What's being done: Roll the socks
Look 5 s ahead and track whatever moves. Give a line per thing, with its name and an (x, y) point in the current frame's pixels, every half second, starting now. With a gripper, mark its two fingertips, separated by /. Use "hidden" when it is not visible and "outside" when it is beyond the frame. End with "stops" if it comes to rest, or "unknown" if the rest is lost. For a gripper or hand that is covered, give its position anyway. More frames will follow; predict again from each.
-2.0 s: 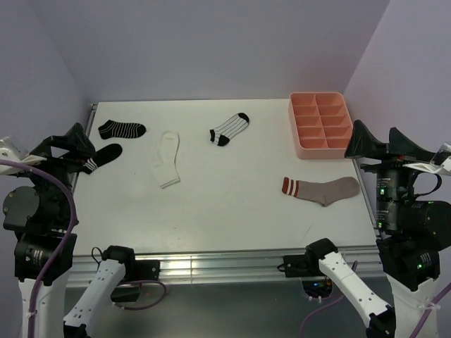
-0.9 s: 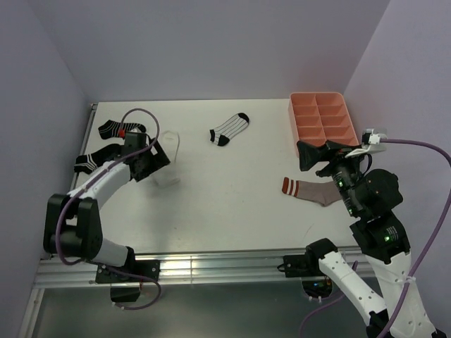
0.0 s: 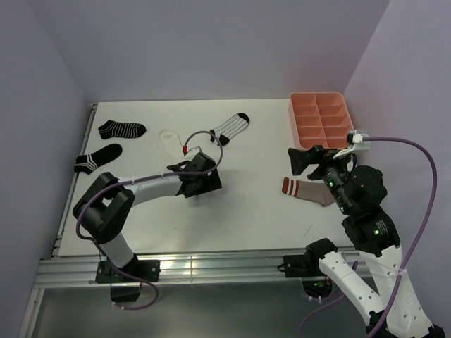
plain white sock: (174, 159) (174, 159) (174, 159) (174, 159) (174, 159) (187, 166) (204, 176) stops
robot's left gripper: (196, 191)/(217, 185) (183, 170)/(202, 176) (184, 171)/(199, 179) (183, 171)/(195, 177) (189, 172)/(193, 174) (202, 179)/(202, 179) (220, 193)/(220, 193) stops
robot's right gripper: (289, 147)/(313, 147) (287, 150)/(309, 149) (289, 151)/(311, 150) (290, 151)/(312, 150) (289, 152)/(311, 151) (286, 158)/(307, 157) (268, 165)/(286, 168) (245, 185)/(253, 187) (231, 189)/(237, 191) (223, 186)/(228, 188) (221, 184)/(225, 187)

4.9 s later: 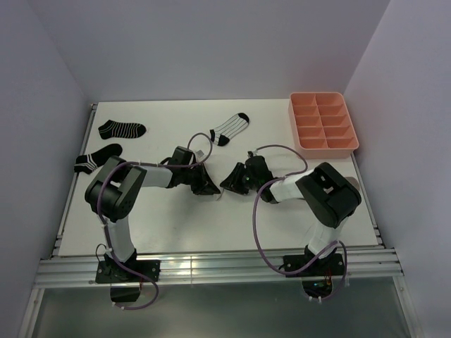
robot's left gripper: (219, 193)/(219, 193) (219, 192)/(219, 192) (208, 186)/(221, 182) (213, 191)/(227, 195) (216, 190)/(225, 192) (221, 193)/(221, 193) (214, 193)/(214, 193) (213, 196)/(213, 196) (213, 196)/(213, 196) (212, 197)/(212, 197) (204, 194)/(214, 189)
robot's right gripper: (221, 184)/(226, 187) (223, 185)/(223, 185) (228, 185)/(228, 185) (230, 185)/(230, 185) (230, 185)/(230, 185) (230, 186)/(230, 186) (229, 188)/(235, 191) (225, 187)/(230, 190) (219, 185)/(224, 187) stops

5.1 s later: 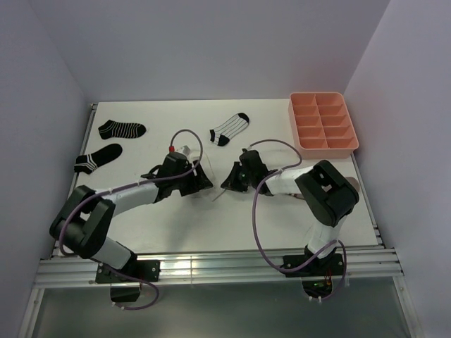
robot's left gripper: (199, 190)/(212, 185) (208, 193)/(221, 197) (214, 195)/(225, 202) (219, 197)/(225, 201) (220, 202)/(220, 202) (212, 199)/(212, 199) (214, 200)/(214, 200) (213, 200)/(214, 200) (209, 199)/(214, 197) (202, 193)/(216, 196) (211, 190)/(223, 196)

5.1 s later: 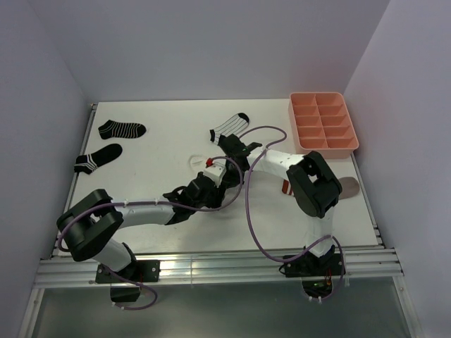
robot's left gripper: (212, 190)/(224, 196) (216, 193)/(226, 198) (217, 198)/(220, 199) (216, 197)/(216, 197) (209, 198)/(209, 198) (206, 200)/(206, 200) (206, 200)/(206, 200) (206, 200)/(206, 200) (202, 198)/(208, 194) (205, 190)/(215, 191) (212, 191)/(222, 195)
robot's right gripper: (225, 187)/(225, 187) (225, 188)/(225, 188) (224, 188)/(224, 188) (221, 187)/(221, 187) (218, 181)/(224, 184) (214, 185)/(222, 189) (212, 187)/(218, 190) (211, 189)/(214, 191) (215, 187)/(215, 187) (222, 184)/(222, 184) (223, 187)/(223, 187)

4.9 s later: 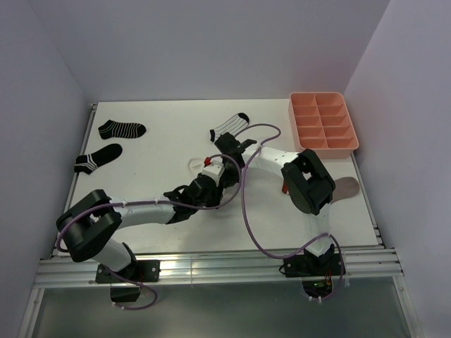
robot's left gripper: (212, 191)/(222, 195) (217, 195)/(225, 200) (214, 193)/(222, 198) (211, 190)/(220, 195) (210, 194)/(218, 198) (212, 197)/(215, 198) (216, 196)/(216, 196) (212, 196)/(212, 196) stops
robot's right gripper: (224, 187)/(224, 187) (223, 188)/(223, 188) (221, 188)/(221, 188) (219, 189)/(219, 189) (219, 190)/(219, 190) (218, 190)/(218, 190) (221, 186)/(223, 187) (225, 175)/(233, 179) (217, 186)/(225, 190) (213, 188)/(218, 192) (213, 190)/(214, 190)

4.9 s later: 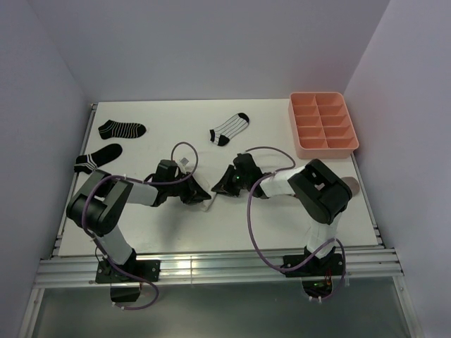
plain white sock: (199, 186) (199, 183) (202, 182) (205, 183) (205, 183) (204, 182) (205, 181) (206, 181) (206, 181) stops
robot's left gripper: (209, 198)/(210, 198) (196, 190)/(207, 188) (210, 187)/(221, 191) (213, 192)/(222, 196) (218, 195)/(218, 195) (210, 193)/(210, 193) (212, 195)/(212, 195) (213, 194)/(213, 194) (213, 193)/(213, 193) (196, 190)/(207, 186) (210, 181)/(222, 184)
robot's right gripper: (213, 190)/(214, 190) (218, 182)/(219, 183) (222, 185)/(223, 185) (221, 185)/(222, 186) (220, 185)/(221, 185) (221, 183)/(226, 185) (222, 183)/(230, 188) (219, 184)/(225, 188) (220, 185)/(220, 185) (223, 180)/(223, 180) (225, 180)/(225, 180)

